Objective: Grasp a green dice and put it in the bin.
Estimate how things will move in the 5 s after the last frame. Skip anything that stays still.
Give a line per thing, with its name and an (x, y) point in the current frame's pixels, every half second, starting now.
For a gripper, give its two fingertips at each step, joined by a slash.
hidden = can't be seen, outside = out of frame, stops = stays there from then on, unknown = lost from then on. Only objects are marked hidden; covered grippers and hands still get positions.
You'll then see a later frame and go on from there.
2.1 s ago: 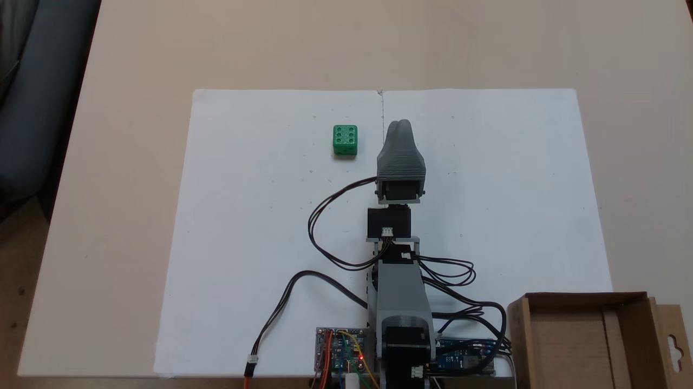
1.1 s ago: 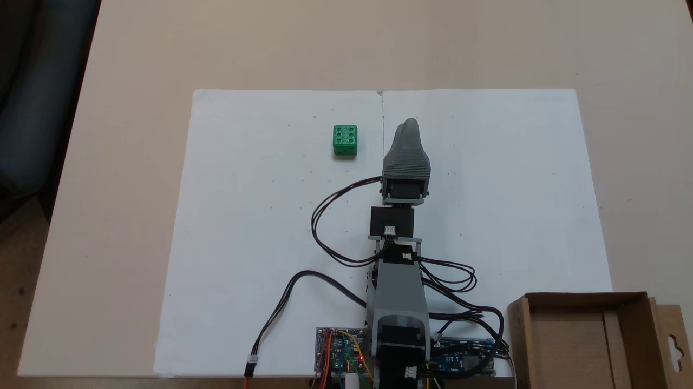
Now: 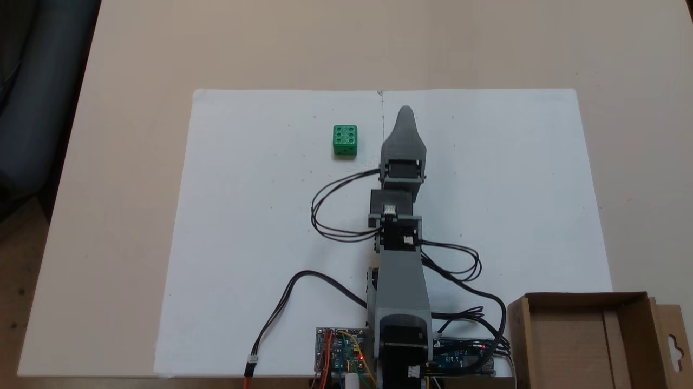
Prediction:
gripper: (407, 102)/(400, 118) (374, 78)/(372, 113) (377, 76)/(373, 118) (384, 84)/(374, 123) (357, 62)/(351, 104) (351, 53)/(345, 95) (347, 56)/(342, 97) (345, 67)/(339, 106) (341, 78)/(335, 115) (344, 83)/(336, 118) (343, 86)/(335, 120)

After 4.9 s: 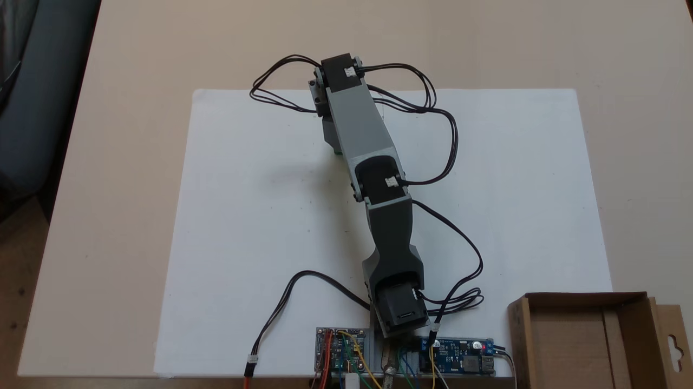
gripper: (343, 84)/(335, 118) (344, 94)/(336, 127) (343, 91)/(335, 124) (343, 90)/(335, 124) (344, 100)/(336, 132) (348, 104)/(340, 135) (346, 96)/(342, 129) (345, 100)/(342, 132) (342, 105)/(339, 133) (341, 117)/(339, 134) (359, 93)/(356, 111)

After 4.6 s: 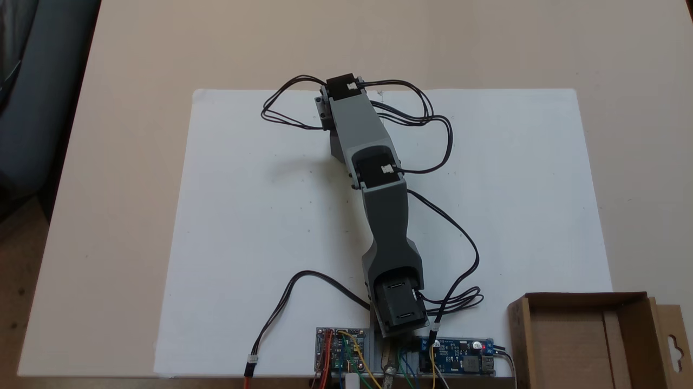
gripper: (341, 117)/(340, 134) (371, 90)/(366, 109) (521, 63)/(506, 83) (674, 218)/(647, 228) (680, 327)/(652, 331) (685, 326)/(634, 333) (658, 150)/(611, 177) (449, 23)/(439, 67) outside/(411, 28) outside/(413, 31) (409, 28)/(404, 56)

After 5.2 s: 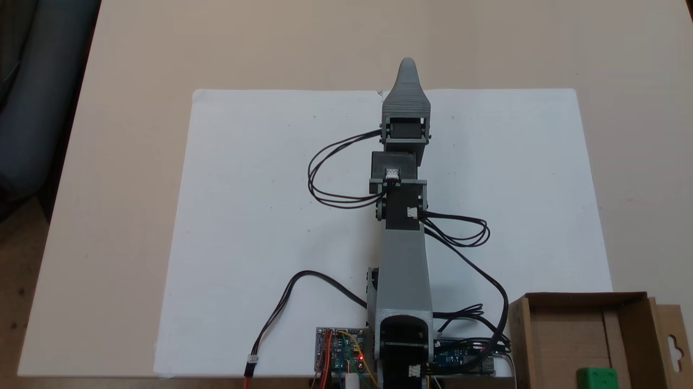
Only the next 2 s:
gripper: (409, 50)/(403, 71) (405, 93)/(401, 104) (405, 132)/(400, 131) (407, 141)/(402, 133) (406, 141)/(402, 133)

